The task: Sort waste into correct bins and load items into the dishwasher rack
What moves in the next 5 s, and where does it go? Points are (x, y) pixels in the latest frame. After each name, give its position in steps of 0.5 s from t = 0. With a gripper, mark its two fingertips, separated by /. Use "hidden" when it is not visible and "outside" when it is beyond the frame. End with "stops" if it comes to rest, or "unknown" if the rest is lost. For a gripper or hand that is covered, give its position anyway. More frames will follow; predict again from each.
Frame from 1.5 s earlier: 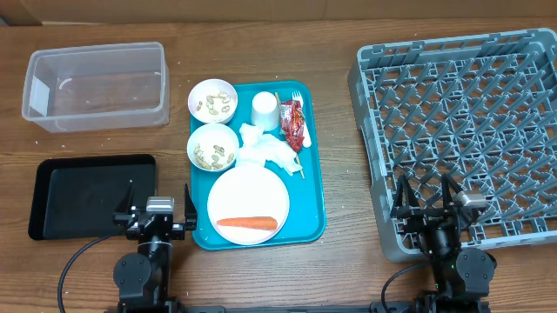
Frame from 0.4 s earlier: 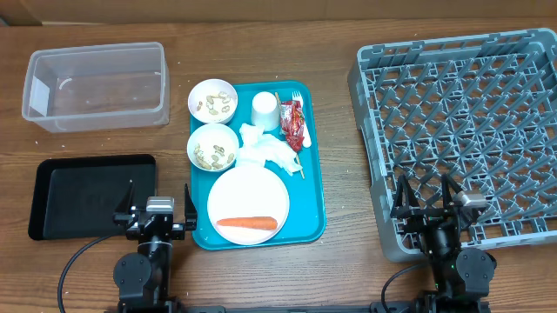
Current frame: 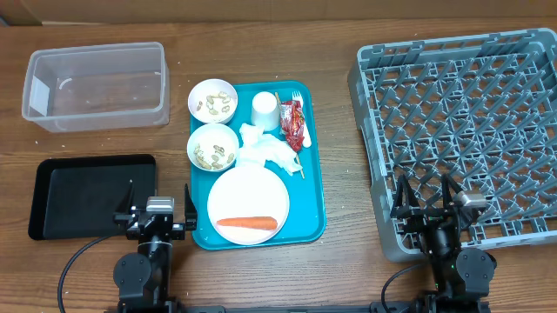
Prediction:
orange carrot: (247, 223) (247, 223) (247, 223) (247, 223) (247, 223) (247, 223) (247, 223) (248, 222) (250, 218) (252, 214) (247, 206)
robot's left gripper: (136, 184)/(185, 185) (181, 186)/(220, 197) (196, 152)/(228, 151) (209, 205)/(239, 172) (234, 230)/(258, 194) (243, 231)/(263, 195) (242, 230)/(262, 194) (244, 228)/(261, 197) (247, 222)/(257, 202) (255, 220)/(261, 208) (252, 216)/(257, 208)

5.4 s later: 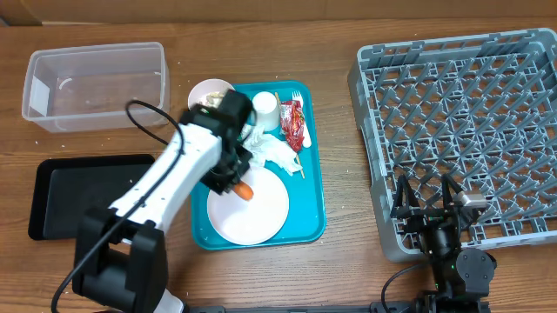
orange carrot: (229, 181) (113, 186) (102, 203) (91, 219) hidden (89, 223) (89, 223) (89, 223) (89, 223) (89, 223) hidden
white bowl: hidden (213, 147) (213, 147) (213, 147) (213, 147) (213, 147) (213, 147) (213, 147) (213, 148) (211, 131) (151, 143)
robot's left gripper: (228, 187)/(234, 179) (121, 195)/(122, 185) (98, 202)/(98, 192) (101, 209)/(102, 187) (141, 157)/(162, 134) (209, 127)/(245, 117) (224, 146)/(242, 142) (235, 147)/(246, 146) (237, 148)/(237, 148) (235, 126)/(236, 126) (179, 125)/(179, 125)

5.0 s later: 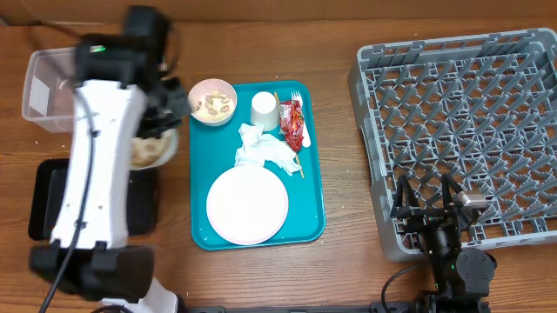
white bowl: (151, 143) (117, 159) (109, 183) (103, 181) (104, 177) (106, 172) (108, 171) (116, 175) (153, 154) (176, 149) (194, 150)
robot's left gripper: (179, 125)/(179, 125) (134, 133)/(135, 133) (106, 161)/(106, 161) (93, 168)/(93, 167) (90, 160)/(90, 159) (94, 162)/(94, 162) (90, 157)/(90, 157) (101, 165)/(101, 165) (142, 139)/(142, 139) (224, 137)/(224, 137) (233, 139)/(234, 138)

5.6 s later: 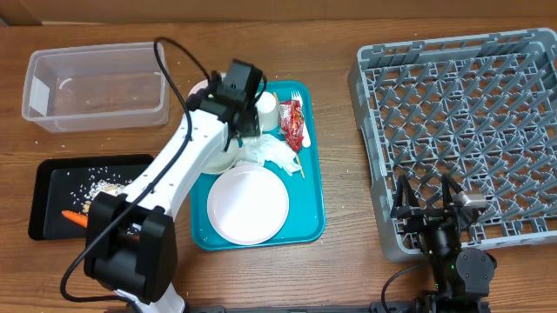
pink bowl: (212, 102) (212, 102) (212, 102) (212, 102) (212, 102) (212, 102) (212, 102) (212, 102) (212, 102) (211, 85) (194, 76)
robot's left gripper: (210, 128)/(244, 125) (199, 101)/(233, 98) (201, 102)/(241, 103) (204, 101)/(244, 102) (212, 108)/(245, 110) (223, 109)/(246, 114) (225, 108)/(239, 112) (227, 112)/(236, 114) (233, 111)/(233, 111) (235, 83)/(235, 83) (218, 70)/(218, 70)

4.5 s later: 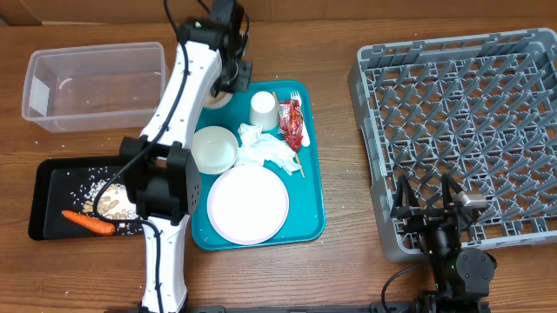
pink bowl: (211, 85) (194, 76) (135, 81) (86, 147) (93, 160) (100, 172) (106, 175) (106, 170) (108, 172) (109, 173) (110, 177)
robot's left gripper: (235, 83)/(235, 83) (218, 70)/(218, 70) (163, 65)/(163, 65) (108, 123)/(108, 122) (115, 144)/(115, 144) (100, 163)/(100, 163) (96, 163)/(96, 163) (93, 158)/(93, 158) (94, 160)/(94, 160) (91, 158)/(91, 158) (97, 163)/(95, 161)

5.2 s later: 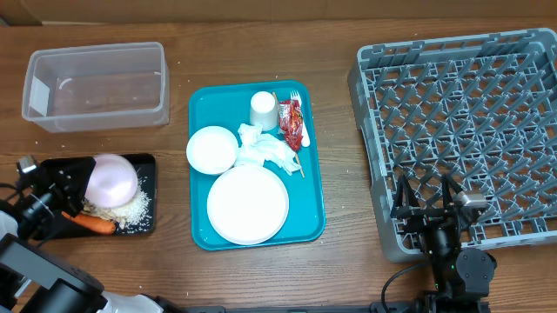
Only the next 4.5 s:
pink bowl: (111, 181) (114, 178) (115, 180) (115, 180) (115, 180) (115, 180) (115, 180) (115, 180) (118, 190) (114, 185)
robot's left gripper: (94, 161)/(94, 160) (103, 166)/(103, 165) (147, 160)/(160, 149) (120, 175)/(147, 159) (117, 182)/(135, 169) (128, 175)/(140, 167) (132, 173)/(147, 164) (140, 175)/(144, 172) (141, 178)/(141, 178) (132, 166)/(133, 166)

